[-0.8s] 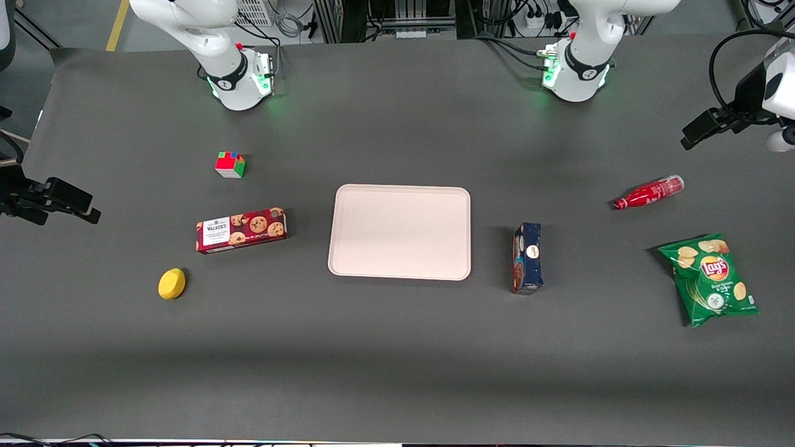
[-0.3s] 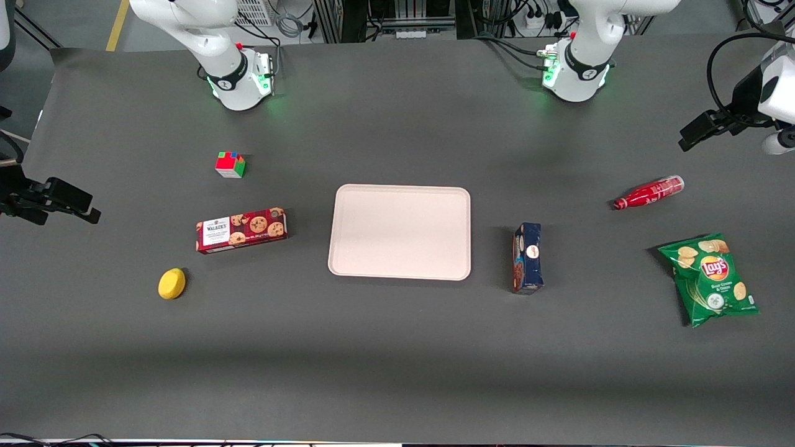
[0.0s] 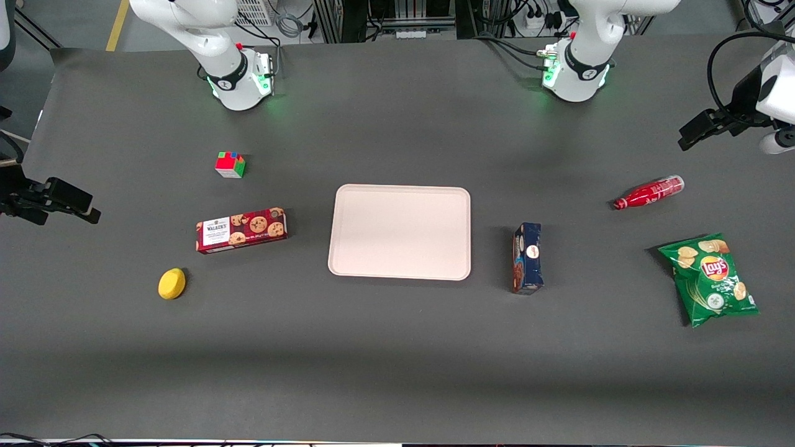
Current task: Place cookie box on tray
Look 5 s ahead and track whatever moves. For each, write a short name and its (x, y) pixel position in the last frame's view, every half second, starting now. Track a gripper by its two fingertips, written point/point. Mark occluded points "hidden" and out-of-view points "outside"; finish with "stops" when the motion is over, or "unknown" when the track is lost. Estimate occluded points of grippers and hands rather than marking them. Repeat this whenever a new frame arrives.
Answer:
blue cookie box: (528, 258) (528, 258) (528, 258) (528, 258) (528, 258) (528, 258) (528, 258) (528, 258) (543, 251) (497, 212) (468, 222)
right gripper: (681, 149)/(679, 133) (680, 147)/(678, 128) (678, 144)/(676, 126) (662, 120)/(660, 96) (595, 206)/(575, 197) (560, 251)/(534, 248) (545, 258)/(519, 256) (539, 258)/(519, 256) (553, 251)/(534, 249) (508, 213)/(488, 210) (479, 223)/(459, 221)

